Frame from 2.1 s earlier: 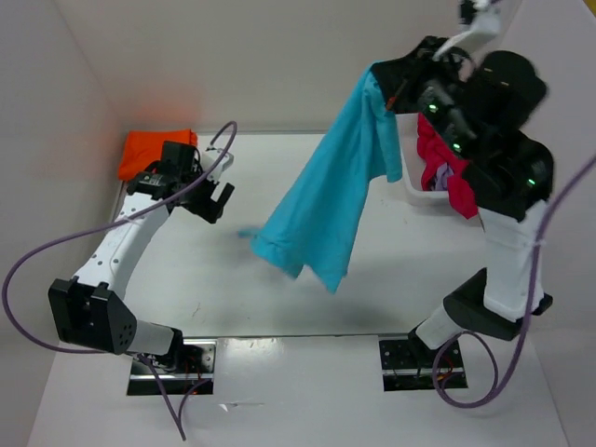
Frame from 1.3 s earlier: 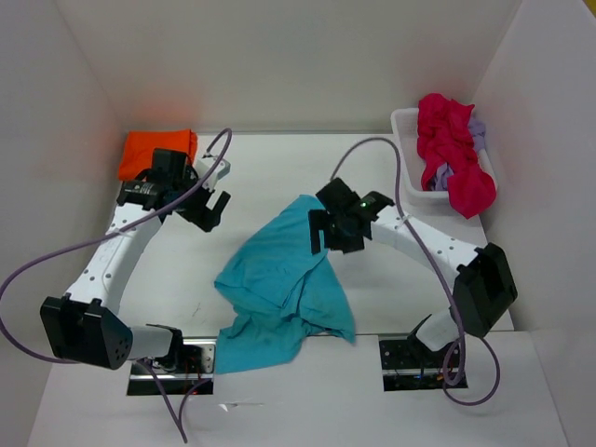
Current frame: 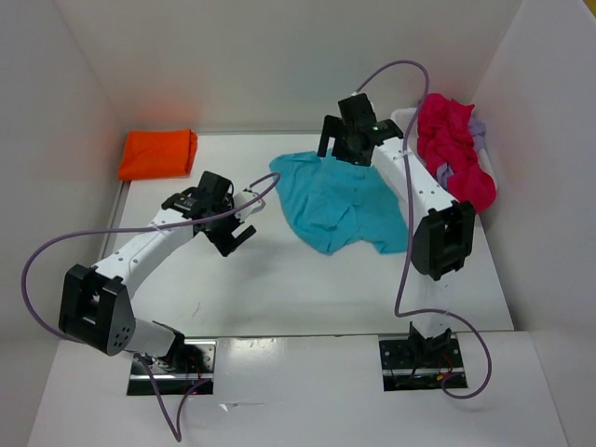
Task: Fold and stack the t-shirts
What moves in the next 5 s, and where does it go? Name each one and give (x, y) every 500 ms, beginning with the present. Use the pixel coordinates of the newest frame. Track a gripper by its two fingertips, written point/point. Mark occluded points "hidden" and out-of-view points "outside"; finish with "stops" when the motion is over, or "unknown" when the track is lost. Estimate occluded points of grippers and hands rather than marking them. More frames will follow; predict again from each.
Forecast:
teal t-shirt: (340, 199) (338, 198) (336, 199) (328, 218) (321, 234) (321, 234) (321, 234) (320, 233) (316, 231) (300, 230) (295, 230)
robot's left gripper: (217, 225)/(235, 249) (227, 223)/(243, 247) (225, 220)/(241, 245) (230, 219)/(246, 244) (307, 227)/(312, 256) (318, 222)/(324, 248) (321, 230)/(323, 235) (319, 234)/(319, 234) (281, 211)/(281, 211) (201, 228)/(201, 228) (183, 240)/(205, 245)
robot's right gripper: (322, 156)/(351, 162) (367, 203)/(394, 212) (360, 228)/(360, 228) (319, 263)/(340, 265) (354, 280)/(374, 296) (358, 274)/(374, 292) (356, 283)/(372, 300) (351, 306)/(362, 313) (348, 306)/(348, 306) (347, 303)/(347, 303) (346, 301)/(346, 301)

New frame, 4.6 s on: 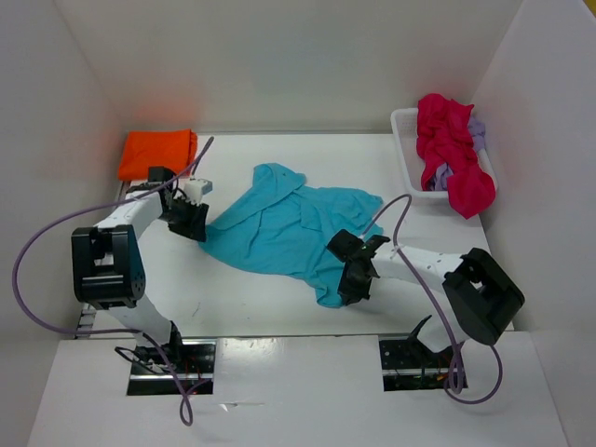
teal t-shirt: (295, 230) (295, 230) (295, 230) (296, 227) (288, 198) (275, 145) (283, 128) (292, 110) (285, 182) (279, 229) (287, 201)
robot's left gripper: (195, 235)/(206, 239) (190, 236)/(211, 244) (200, 231)/(212, 239) (206, 240)/(206, 240) (167, 136)/(167, 136) (170, 188)/(170, 188) (173, 226)/(173, 226) (152, 92)/(152, 92) (176, 204)/(176, 204) (173, 264)/(173, 264) (168, 247)/(168, 247)
robot's right gripper: (346, 302)/(346, 302) (345, 300)/(345, 300) (344, 300)/(344, 300) (344, 300)/(344, 300) (376, 120)/(376, 120) (384, 210)/(384, 210) (370, 233)/(370, 233) (428, 64)/(428, 64) (376, 237)/(376, 237) (361, 268)/(361, 268) (368, 227)/(368, 227)

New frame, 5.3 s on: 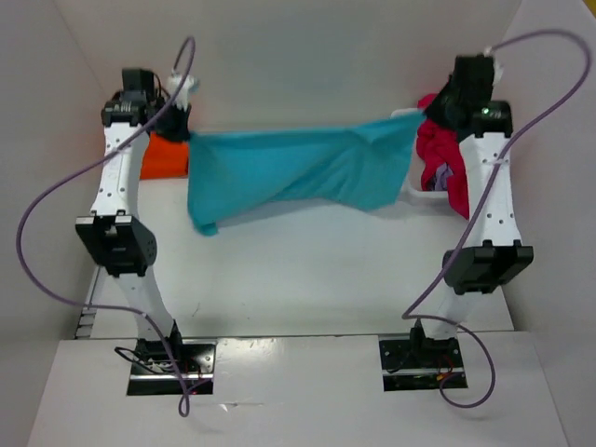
teal t-shirt: (298, 169) (296, 187) (294, 206) (292, 223) (292, 214) (292, 211) stops
robot's left gripper: (188, 137)/(188, 137) (190, 106)/(190, 106) (195, 236)/(195, 236) (185, 253)/(185, 253) (191, 234)/(191, 234) (182, 210)/(189, 210) (180, 204)/(198, 222) (181, 215)/(193, 228) (189, 225)/(194, 230) (194, 225)/(194, 225) (188, 217)/(188, 217)
robot's right gripper: (429, 115)/(429, 115) (428, 130)/(428, 130) (394, 245)/(394, 245) (381, 245)/(381, 245) (378, 214)/(378, 214) (373, 205)/(373, 205) (372, 205)/(372, 205) (371, 207)/(371, 207) (372, 209)/(372, 209) (375, 208)/(375, 208) (380, 195)/(380, 195)

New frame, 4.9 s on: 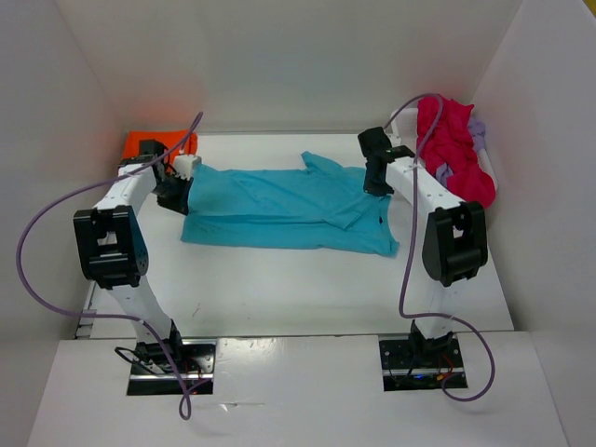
teal t-shirt: (291, 207) (290, 207) (290, 208) (290, 209) (290, 209) (290, 209) (290, 209) (290, 209) (281, 228) (273, 244) (270, 250)
robot's left gripper: (188, 213)/(188, 213) (176, 277)/(176, 277) (182, 237)/(182, 237) (185, 228)/(185, 228) (186, 222)/(187, 222) (168, 200)/(175, 202) (176, 243)/(189, 246) (190, 245)/(190, 245) (168, 267)/(168, 267) (148, 283)/(157, 287) (190, 183)/(211, 209)
robot's right gripper: (379, 194)/(379, 194) (378, 228)/(378, 228) (368, 208)/(368, 208) (376, 198)/(376, 198) (373, 195)/(374, 195) (371, 189)/(386, 192) (383, 246)/(402, 253) (390, 255)/(390, 255) (387, 256)/(387, 256) (377, 283)/(389, 287) (368, 258)/(368, 258)

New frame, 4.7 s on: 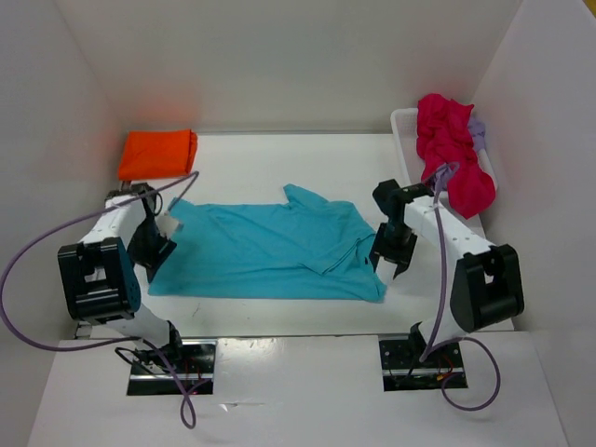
robot's left gripper: (132, 271)/(151, 280) (276, 213)/(281, 244) (329, 268)/(327, 276) (323, 269)/(320, 282) (321, 273)/(321, 274) (312, 254)/(312, 254) (300, 235)/(304, 244) (254, 209)/(267, 228) (161, 262)/(184, 275) (147, 269)/(170, 279) (164, 277)/(167, 278)
robot's right gripper: (377, 270)/(393, 276) (364, 271)/(364, 271) (366, 274)/(366, 274) (366, 273)/(366, 273) (366, 273)/(366, 273) (366, 273)/(366, 273) (367, 271)/(368, 272) (367, 252)/(389, 273) (362, 274)/(386, 296) (361, 277)/(384, 300) (368, 277)/(384, 297)

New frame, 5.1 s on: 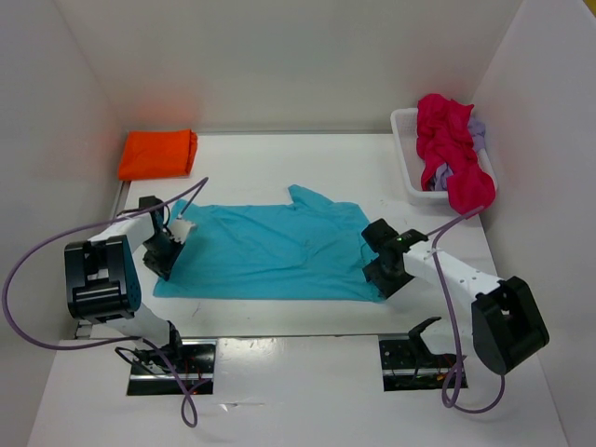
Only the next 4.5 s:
teal t-shirt: (272, 250) (264, 251) (256, 259) stops
robot's left gripper: (165, 278)/(166, 278) (158, 280)/(159, 281) (145, 297)/(147, 299) (141, 306)/(146, 310) (138, 307)/(143, 311) (136, 307)/(140, 311) (134, 307)/(139, 311) (132, 304)/(140, 312) (114, 279)/(136, 293) (100, 251)/(127, 269)
robot's right gripper: (371, 282)/(381, 293) (368, 293)/(368, 293) (358, 306)/(358, 306) (353, 304)/(369, 324) (362, 314)/(362, 314) (369, 287)/(375, 294) (362, 285)/(378, 306) (352, 236)/(363, 242) (342, 244)/(353, 246) (335, 244)/(345, 244)

